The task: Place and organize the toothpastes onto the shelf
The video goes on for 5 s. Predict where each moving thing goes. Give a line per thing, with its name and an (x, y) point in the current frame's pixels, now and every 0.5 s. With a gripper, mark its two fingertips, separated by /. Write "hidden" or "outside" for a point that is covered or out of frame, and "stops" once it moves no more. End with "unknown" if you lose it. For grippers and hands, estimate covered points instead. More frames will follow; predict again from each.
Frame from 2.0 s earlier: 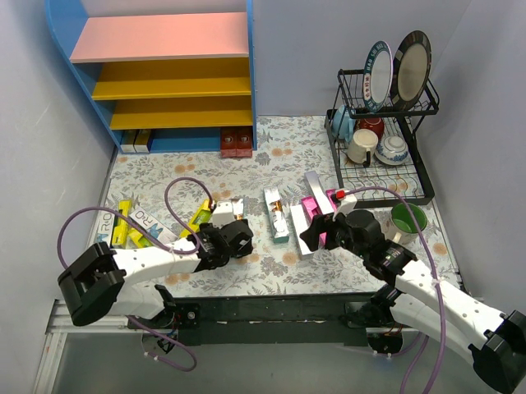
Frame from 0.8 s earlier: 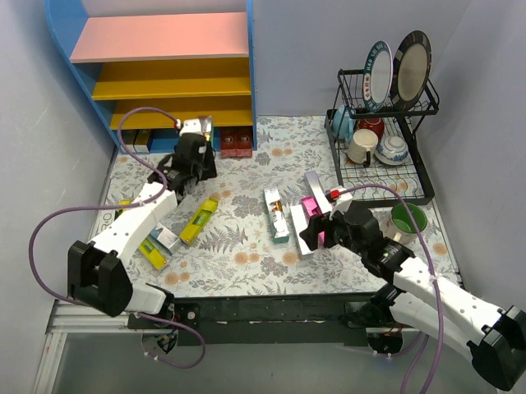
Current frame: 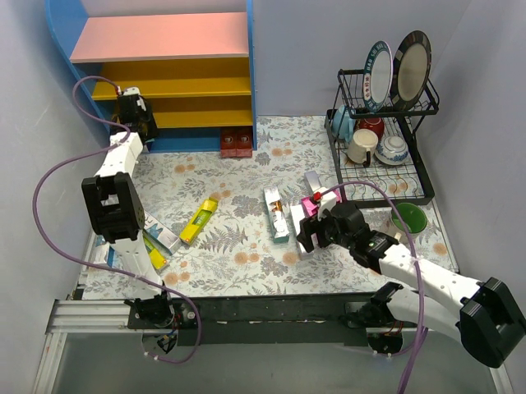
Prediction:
teal and silver toothpaste box: (144, 123) (132, 114) (131, 117) (128, 119) (124, 119) (124, 119) (123, 119) hidden hidden (118, 117) (118, 117)
robot's left gripper: (140, 136)/(152, 132) (118, 120)/(136, 115) (115, 131)/(138, 120) (114, 132)/(133, 122) (97, 127)/(116, 115) (97, 126)/(120, 109) (127, 122)/(145, 106) (134, 131)/(151, 117) (137, 132)/(158, 117) (212, 170)/(240, 162) (250, 217)/(279, 214)
robot's right gripper: (297, 237)/(317, 224) (295, 239)/(314, 226) (294, 239)/(313, 226) (294, 238)/(313, 225) (294, 238)/(313, 224) (294, 237)/(313, 223) (294, 234)/(313, 221) (294, 236)/(313, 223) (293, 235)/(312, 222) (296, 224)/(318, 215) (311, 219)/(336, 213)

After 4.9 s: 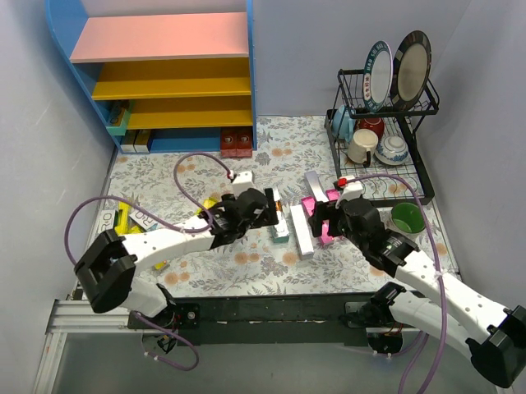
teal and silver toothpaste box: (276, 215) (277, 216) (271, 213) (271, 212) (272, 211) (256, 188) (191, 152) (155, 124) (149, 120) (144, 117) (140, 117)
robot's left gripper: (246, 215)/(275, 211) (260, 227)/(287, 227) (244, 230)/(266, 231) (253, 227)/(273, 233) (258, 227)/(271, 232) (241, 202)/(254, 205) (179, 174)/(193, 171) (147, 136)/(159, 131) (130, 132)/(147, 126) (118, 131)/(139, 122) (117, 128)/(139, 112)
robot's right gripper: (309, 219)/(335, 213) (314, 221)/(340, 215) (310, 224)/(334, 218) (305, 226)/(328, 219) (304, 229)/(327, 221) (304, 229)/(326, 220) (304, 229)/(326, 220) (301, 230)/(322, 218) stops

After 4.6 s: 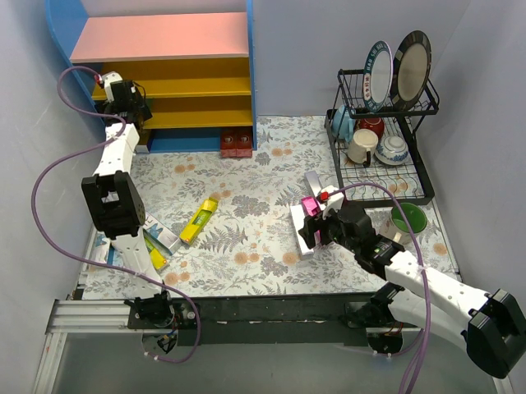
silver and blue R&O toothpaste box: (155, 229) (155, 229) (155, 229) (155, 229) (155, 229) (155, 229) (155, 229) (155, 229) (158, 227) (198, 202) (208, 198)
yellow toothpaste box: (199, 220) (199, 220) (199, 220) (199, 220) (199, 220) (199, 220) (199, 220) (199, 220) (200, 218) (223, 201) (233, 199)
robot's left gripper: (115, 126)/(138, 115) (117, 136)/(135, 118) (116, 140)/(121, 129) (128, 143)/(131, 133) (132, 131)/(136, 122) (132, 135)/(140, 119) (136, 163)/(155, 142) (140, 224)/(159, 201) (152, 235)/(167, 216) (193, 207)/(208, 198) (200, 218)/(222, 206)

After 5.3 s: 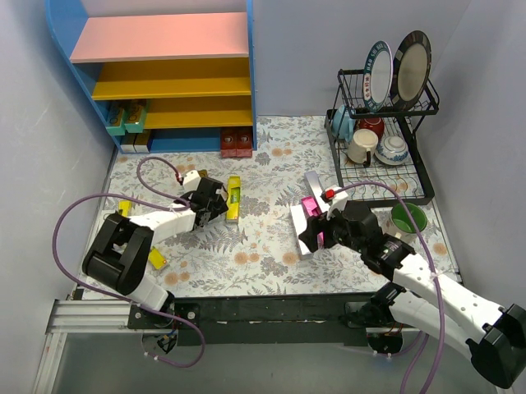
silver and blue R&O toothpaste box: (207, 198) (206, 199) (210, 179) (213, 158) (217, 143) (219, 133) (225, 120) (228, 117) (233, 116) stops
robot's left gripper: (201, 217)/(219, 207) (205, 218)/(218, 211) (204, 198)/(217, 193) (214, 156)/(229, 154) (209, 154)/(223, 152) (212, 140)/(226, 138) (216, 126)/(230, 124) (220, 113)/(235, 111) (227, 119)/(243, 117) (224, 123)/(245, 118) (219, 118)/(235, 110)
robot's right gripper: (299, 235)/(318, 224) (300, 236)/(319, 225) (300, 235)/(319, 225) (303, 232)/(323, 222) (306, 232)/(326, 221) stops

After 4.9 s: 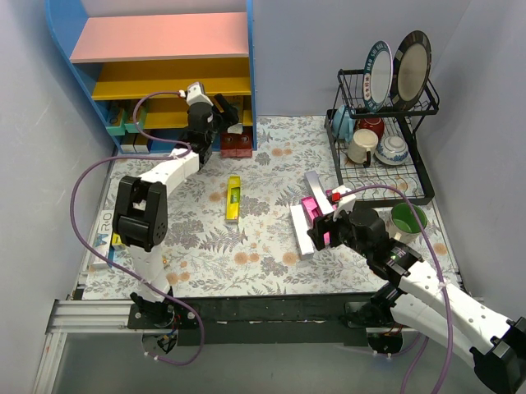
robot's left gripper: (219, 118)/(236, 110) (228, 120)/(238, 114) (235, 114)/(244, 109) (232, 112)/(248, 107) (233, 113)/(251, 110) (239, 111)/(254, 111) (237, 111)/(253, 111) (215, 118)/(235, 117) (122, 158)/(149, 141) (87, 224)/(104, 198) (94, 241)/(105, 215)
robot's right gripper: (307, 231)/(328, 219) (308, 231)/(328, 219) (308, 230)/(329, 219) (308, 231)/(329, 219) (308, 231)/(329, 220) (309, 232)/(330, 220) (309, 231)/(330, 220) (311, 232)/(332, 221) (308, 235)/(328, 223) (302, 238)/(320, 224) (300, 240)/(318, 226)

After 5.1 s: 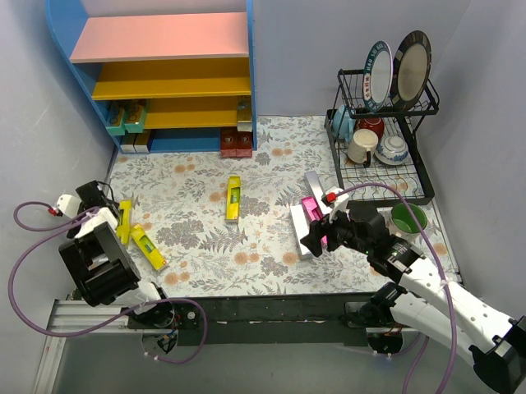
silver and blue R&O toothpaste box: hidden (150, 213) (192, 192) (202, 189) (201, 189) (204, 189) (205, 190) (205, 189) (203, 160) (204, 134) (211, 124)
yellow toothpaste box: (123, 222) (160, 204) (203, 182) (217, 180) stops
yellow toothpaste box: (148, 248) (158, 246) (165, 245) stops
robot's left gripper: (97, 241)/(108, 214) (146, 228)/(156, 205) (202, 201)/(216, 188) (192, 214)/(211, 203) (189, 213)/(211, 204) (195, 209)/(213, 204) (202, 207)/(219, 202) (201, 204)/(214, 200) (196, 201)/(209, 196) (201, 153)/(215, 150) (207, 133)/(219, 131)
robot's right gripper: (300, 240)/(318, 226) (300, 237)/(318, 223) (302, 236)/(321, 222) (303, 237)/(321, 223) (303, 237)/(321, 223) (302, 238)/(320, 224) (301, 236)/(319, 223) (301, 238)/(319, 224) (301, 238)/(319, 225) (308, 233)/(328, 220) (310, 232)/(331, 218)

